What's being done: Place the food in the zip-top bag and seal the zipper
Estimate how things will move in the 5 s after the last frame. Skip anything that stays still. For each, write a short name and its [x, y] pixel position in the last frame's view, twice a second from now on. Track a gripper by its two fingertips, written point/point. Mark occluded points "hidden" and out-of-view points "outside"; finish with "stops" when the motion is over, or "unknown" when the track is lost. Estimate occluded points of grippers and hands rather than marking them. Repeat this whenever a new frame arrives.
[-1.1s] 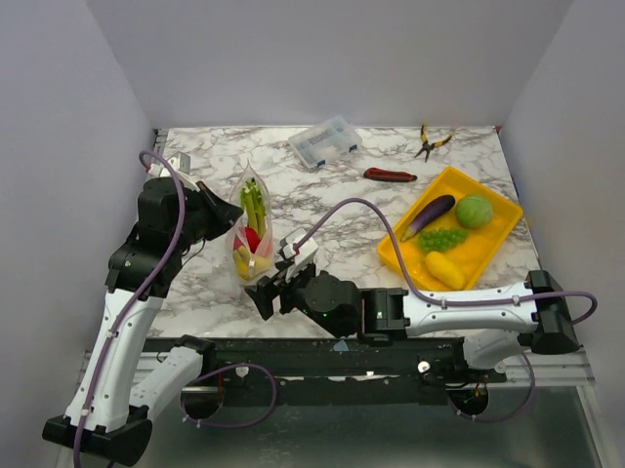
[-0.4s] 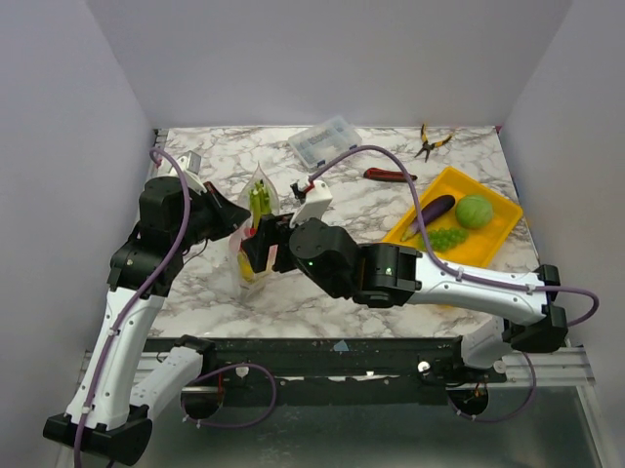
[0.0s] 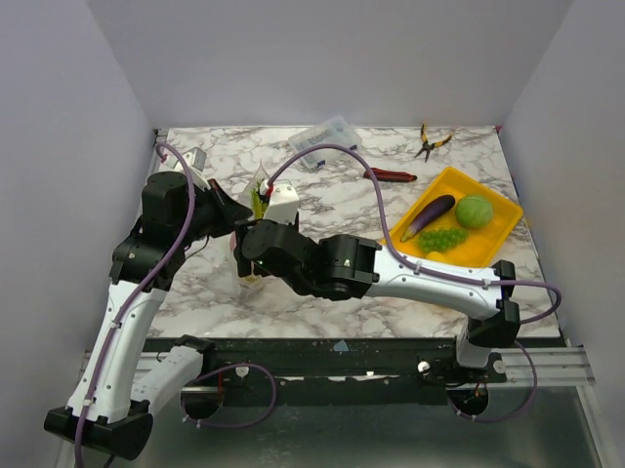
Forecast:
clear zip-top bag with toy food: [254, 232] [258, 233] [268, 234] [299, 236] [307, 236] [308, 237] [298, 240] [290, 259] [286, 271] [288, 274] [291, 275]
robot's left gripper: [251, 210]/[251, 210] [255, 211]/[255, 211] [246, 207]/[272, 206] [250, 219]/[281, 232] [269, 215]/[294, 242] [284, 216]/[292, 226] [287, 220]/[288, 220] [287, 230]/[287, 230] [292, 235]/[292, 236] [293, 238]/[294, 238] [296, 242]/[296, 242]
robot's right gripper: [236, 252]/[265, 245] [248, 242]/[266, 239] [263, 243]/[263, 243] [295, 213]/[295, 213] [300, 205]/[300, 205] [299, 203]/[299, 203] [290, 204]/[290, 204] [309, 199]/[329, 189] [284, 251]/[290, 220] [285, 253]/[286, 239] [287, 246]/[289, 235]

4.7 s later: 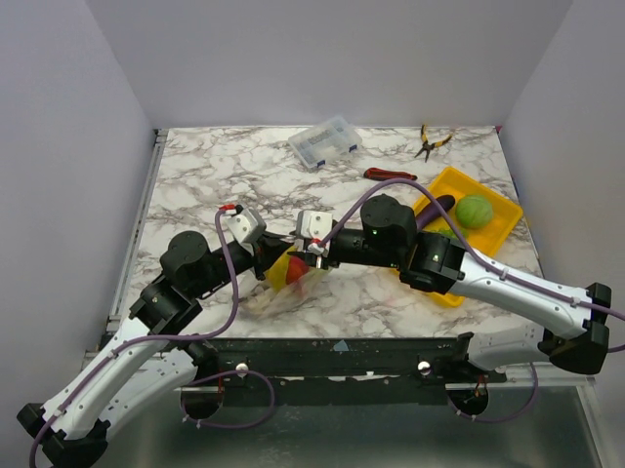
clear zip-top bag with toy food: [289, 275] [292, 275] [297, 276] [295, 282] [300, 281] [299, 270] [289, 256] [271, 242] [257, 236] [243, 234] [234, 236]
robot's left gripper: [294, 240]/[294, 240] [296, 243]/[296, 243] [298, 241]/[305, 253] [300, 247]/[300, 247] [295, 242]/[295, 243] [273, 223]/[273, 223] [252, 214]/[252, 215] [240, 206]/[241, 206] [218, 205]/[218, 205] [181, 221]/[213, 203] [193, 211]/[228, 198]
robot's right gripper: [287, 252]/[289, 236] [288, 240]/[288, 240] [288, 243]/[288, 243] [294, 245]/[294, 245] [320, 247]/[320, 247] [349, 252]/[349, 252] [354, 257]/[354, 257] [335, 251]/[359, 228] [347, 245]/[375, 225] [351, 241]/[382, 223] [368, 225]/[406, 216]

